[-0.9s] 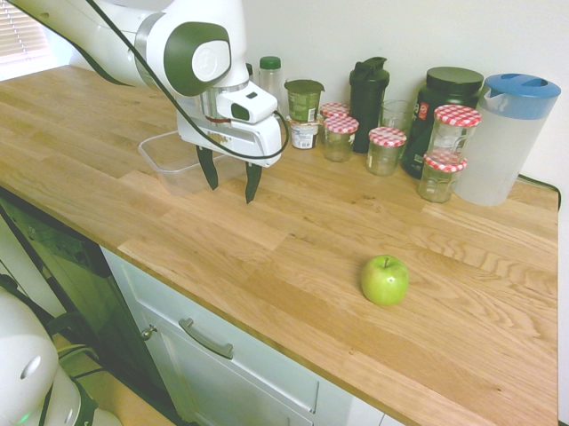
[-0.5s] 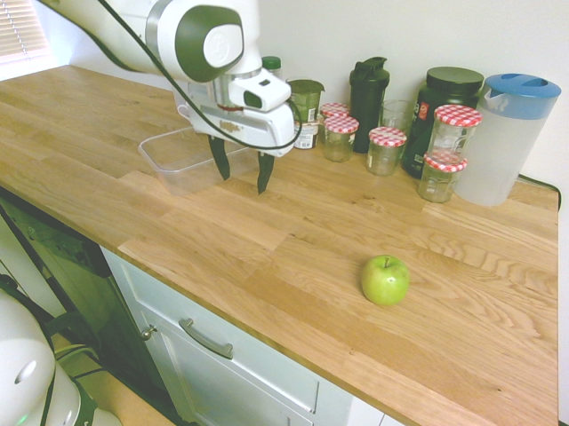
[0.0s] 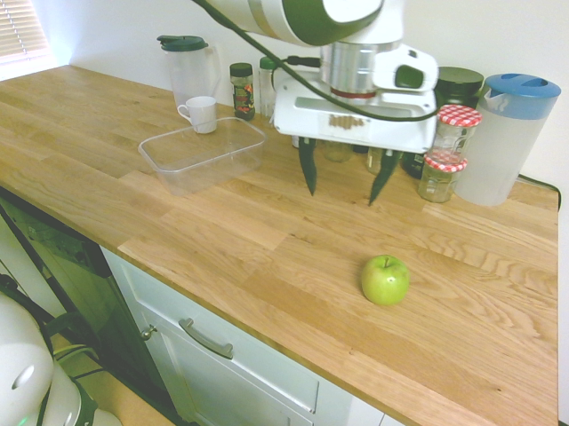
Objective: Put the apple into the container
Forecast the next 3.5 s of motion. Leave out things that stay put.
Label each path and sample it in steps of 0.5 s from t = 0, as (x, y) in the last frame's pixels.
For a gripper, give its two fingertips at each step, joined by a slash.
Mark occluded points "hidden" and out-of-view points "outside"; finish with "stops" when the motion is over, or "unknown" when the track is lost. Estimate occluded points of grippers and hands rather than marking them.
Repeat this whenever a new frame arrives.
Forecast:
green apple: (385, 280) (385, 280) (385, 280) (385, 280) (370, 235) (326, 157) (279, 152) (231, 147)
gripper: (380, 205)/(325, 196) (417, 249)/(360, 241) (420, 273)/(364, 266) (416, 286)/(362, 280) (408, 280)/(366, 274) (294, 121)/(262, 119) (232, 134)/(205, 131) (231, 147)/(205, 144)

